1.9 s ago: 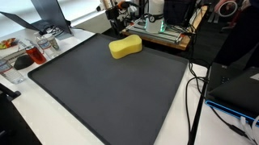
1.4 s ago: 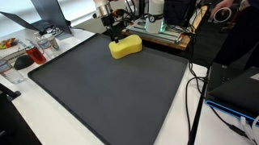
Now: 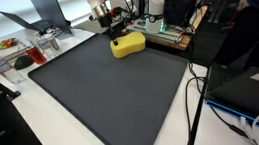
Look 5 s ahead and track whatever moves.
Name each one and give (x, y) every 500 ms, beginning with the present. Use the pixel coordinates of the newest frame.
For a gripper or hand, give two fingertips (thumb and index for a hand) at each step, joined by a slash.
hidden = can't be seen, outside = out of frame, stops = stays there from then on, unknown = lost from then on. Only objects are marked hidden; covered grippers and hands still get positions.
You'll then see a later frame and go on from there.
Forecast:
yellow sponge: (128, 45) (128, 32) (119, 12) hidden hidden hidden hidden (84, 57) stops
gripper: (116, 45)/(117, 45) (115, 32)/(115, 32) (105, 10)/(105, 9) outside outside outside outside outside outside (84, 8)/(84, 15) (90, 22)/(92, 33)

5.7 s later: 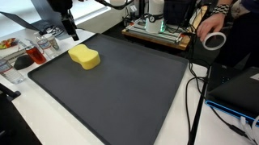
human hand holding a controller: (214, 34)/(202, 41) (195, 33)/(183, 39) outside (256, 10)/(249, 16) (242, 12)/(236, 22) (229, 8)/(223, 20) (241, 2)/(235, 5) outside outside outside outside
gripper: (75, 29)/(77, 40) (59, 23)/(59, 31) (53, 21)/(54, 27) (52, 22)/(52, 28) (54, 30)/(55, 35) (61, 34)/(60, 38) (62, 35)/(61, 38) (60, 38)/(59, 40) (59, 34)/(58, 37) (71, 33)/(72, 36) (76, 30)/(78, 32)

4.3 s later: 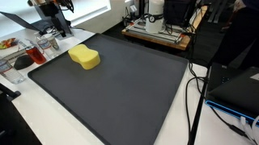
gripper: (64, 34)/(65, 37) (74, 31)/(76, 34) (77, 30)/(79, 30) (81, 30)/(82, 30) (90, 31)/(92, 34) (100, 32)/(104, 37) (111, 29)/(118, 36) (113, 25)/(123, 33) (93, 20)/(106, 28) (83, 24)/(97, 28) (84, 18)/(96, 17)

